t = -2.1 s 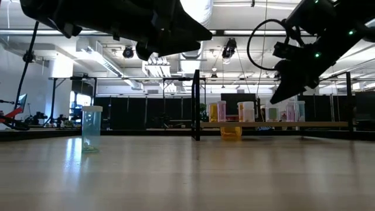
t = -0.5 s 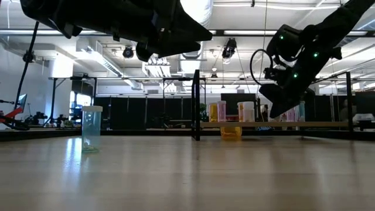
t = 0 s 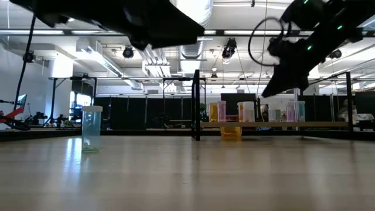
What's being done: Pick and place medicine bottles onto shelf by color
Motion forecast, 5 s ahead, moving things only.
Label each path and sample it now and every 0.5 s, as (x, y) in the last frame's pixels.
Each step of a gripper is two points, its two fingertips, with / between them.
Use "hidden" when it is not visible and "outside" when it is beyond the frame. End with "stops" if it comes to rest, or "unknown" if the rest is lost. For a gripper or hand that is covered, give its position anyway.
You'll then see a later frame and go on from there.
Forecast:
light blue pill bottle with white cap: (91, 129) (91, 129) (91, 129) (121, 115) (196, 81) (237, 77) (228, 110) stops
robot's left gripper: (197, 39)/(203, 31) (103, 57)/(94, 49) (90, 114)/(88, 115) (102, 116)/(101, 117) (194, 61)/(196, 55) (242, 79)/(247, 78) (227, 105)/(232, 105) (229, 105)/(234, 105) (227, 98)/(238, 97) (231, 37)/(242, 31) outside
robot's right gripper: (263, 96)/(263, 96) (303, 79)/(303, 79) (333, 89)/(333, 89) (329, 85)/(329, 85) (324, 80)/(324, 80) stops

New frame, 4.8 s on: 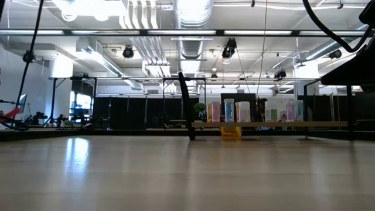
wide clear pill bottle with white cap: hidden hidden hidden hidden hidden (227, 98) (237, 121) (242, 127) (252, 128) stops
robot's left gripper: outside outside outside outside (57, 99)/(47, 93) (216, 88)/(220, 84) (234, 123)/(241, 122) (235, 126)/(243, 124) (239, 119)/(252, 116) (212, 109)/(222, 109) (192, 150)/(203, 157)
robot's right gripper: (325, 81)/(325, 81) (325, 81)/(325, 81) (323, 79)/(323, 79) (323, 79)/(323, 79) (323, 79)/(323, 79) (337, 89)/(337, 89) (354, 104)/(354, 104) (349, 106)/(349, 106) (337, 99)/(337, 99) (319, 113)/(316, 115) (263, 110)/(269, 110)

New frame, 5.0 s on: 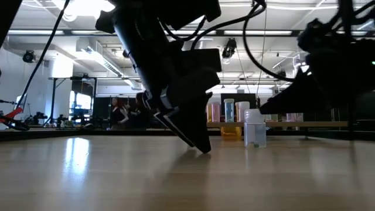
wide clear pill bottle with white cap: (255, 128) (255, 128) (267, 104) (259, 107) (254, 110) stops
robot's left gripper: (192, 150)/(203, 157) (199, 150)/(211, 156) (199, 150)/(212, 156) (204, 109)/(215, 113) (173, 38)/(177, 35) outside outside outside outside outside (107, 39)/(96, 29)
robot's right gripper: (263, 110)/(269, 110) (252, 119)/(255, 119) (264, 91)/(267, 91) (250, 94)/(255, 95) (249, 105)/(256, 105) (248, 90)/(261, 90) (258, 51)/(265, 63) (270, 39)/(274, 53) (274, 35)/(276, 51) outside/(294, 25) outside/(327, 28)

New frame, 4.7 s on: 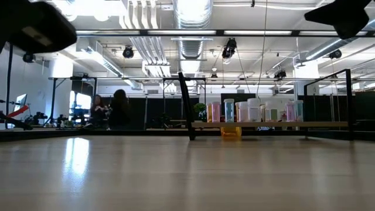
pink pill bottle with white cap: hidden hidden (1, 144) (2, 145) (73, 126) (204, 45) (224, 76) (238, 133) (253, 143) (261, 130) (270, 111)
robot's left gripper: outside (152, 55)/(147, 50) (3, 100)/outside outside (59, 144)/(58, 144) (241, 29)/(244, 22) (214, 91)/(217, 88) (246, 147)/(252, 142) (228, 128)/(239, 110) (152, 101)/(160, 96) (149, 110)/(156, 102)
robot's right gripper: outside/(306, 16) (372, 17)/(336, 53) outside/(338, 75) outside/(336, 67) (364, 87)/(331, 95) (315, 76)/(304, 70) (331, 56)/(308, 62) (346, 100)/(308, 98) (329, 131)/(296, 123) (255, 137)/(245, 128) (241, 148)/(234, 143)

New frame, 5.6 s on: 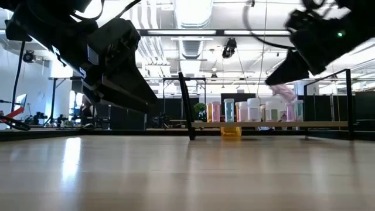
pink pill bottle with white cap: (281, 90) (278, 96) (274, 102) (271, 110) (272, 113) (274, 114) (280, 110) (286, 106) (294, 122) (301, 139) (302, 139)
robot's right gripper: (267, 83)/(269, 84) (270, 82)/(272, 84) (269, 96)/(272, 97) (262, 102)/(265, 103) (261, 110)/(265, 111) (262, 110)/(267, 110) (268, 121)/(271, 120) (284, 108)/(286, 107) (302, 142)/(300, 140) (311, 126)/(303, 122) (285, 128)/(278, 124)

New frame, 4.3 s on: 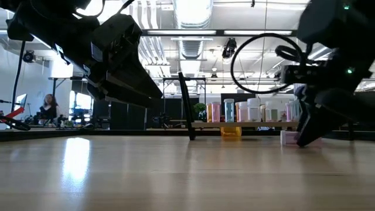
pink pill bottle with white cap: (301, 139) (301, 139) (302, 139) (302, 139) (301, 138) (302, 139) (302, 139) (298, 137) (298, 107) (300, 96) (301, 107)
robot's right gripper: (304, 145)/(300, 141) (281, 118)/(275, 116) (294, 139)/(283, 133) (286, 138)/(283, 136) (320, 118)/(319, 118) (330, 141)/(318, 138) (316, 143)/(304, 140) (317, 143)/(307, 142) (312, 103)/(312, 104) (304, 92)/(304, 91) (306, 102)/(306, 100)

